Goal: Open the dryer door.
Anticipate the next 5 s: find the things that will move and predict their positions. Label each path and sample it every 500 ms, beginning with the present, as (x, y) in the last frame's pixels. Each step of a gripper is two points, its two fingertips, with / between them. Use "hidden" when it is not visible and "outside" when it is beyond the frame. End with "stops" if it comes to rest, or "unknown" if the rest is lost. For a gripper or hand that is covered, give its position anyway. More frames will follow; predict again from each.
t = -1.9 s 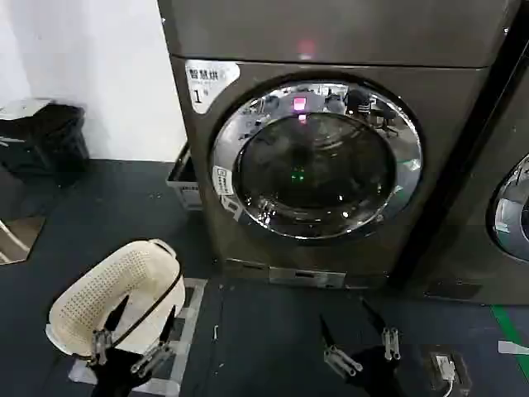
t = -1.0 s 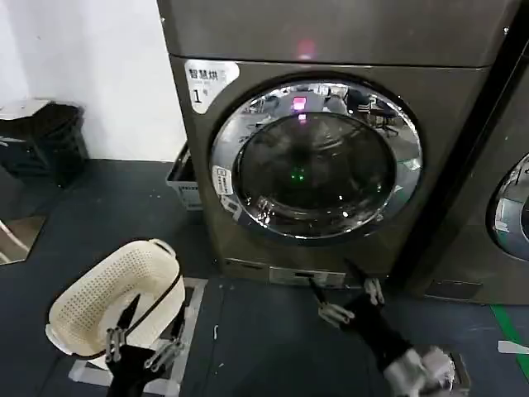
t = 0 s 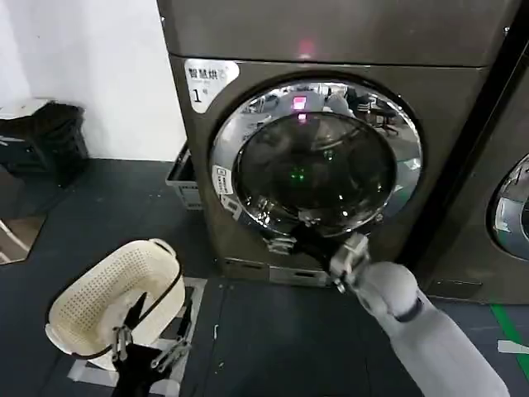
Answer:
round chrome-rimmed dryer door: (317, 160) (317, 160) (317, 160) (316, 161) (316, 163) (315, 168) (314, 183) (320, 202) (332, 222) (337, 228) (356, 244)
left gripper: (146, 292)/(192, 299) (148, 290)/(193, 299) (145, 290)/(191, 298) (144, 289)/(190, 296) (143, 286)/(188, 293) (144, 275)/(186, 285) (152, 238)/(184, 254) (165, 217)/(194, 232) (205, 205)/(232, 222) (258, 205)/(285, 233) (305, 217)/(327, 252)
right gripper: (250, 227)/(280, 206) (226, 209)/(253, 187) (221, 207)/(244, 184) (216, 208)/(237, 183) (212, 214)/(233, 187) (211, 228)/(231, 197) (224, 271)/(237, 233) (258, 319)/(254, 275) (304, 346)/(298, 294) (382, 310)/(394, 274) outside

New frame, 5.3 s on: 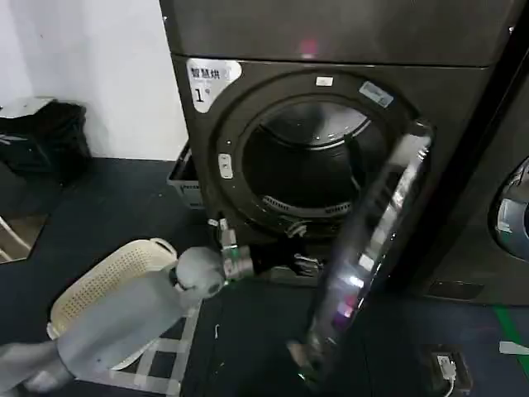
round chrome-rimmed dryer door: (369, 255) (430, 259) (490, 264) (504, 256) (505, 245) (505, 234) (503, 223) stops
left gripper: (333, 227)/(350, 265) (362, 227)/(380, 264) (392, 227)/(410, 264) (417, 223)/(435, 262) (442, 219)/(460, 259) (462, 214)/(481, 255) (463, 208)/(487, 246) (420, 201)/(441, 241) (337, 206)/(357, 245) (261, 224)/(273, 263) (201, 240)/(204, 277)

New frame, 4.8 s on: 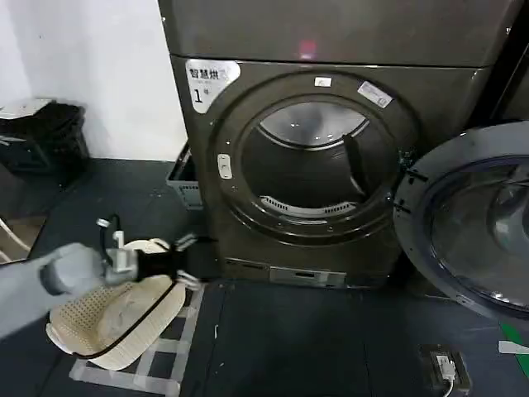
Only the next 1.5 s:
left gripper: (218, 240)/(226, 278) (176, 241)/(172, 275) (157, 245)/(145, 278) (152, 253)/(136, 284)

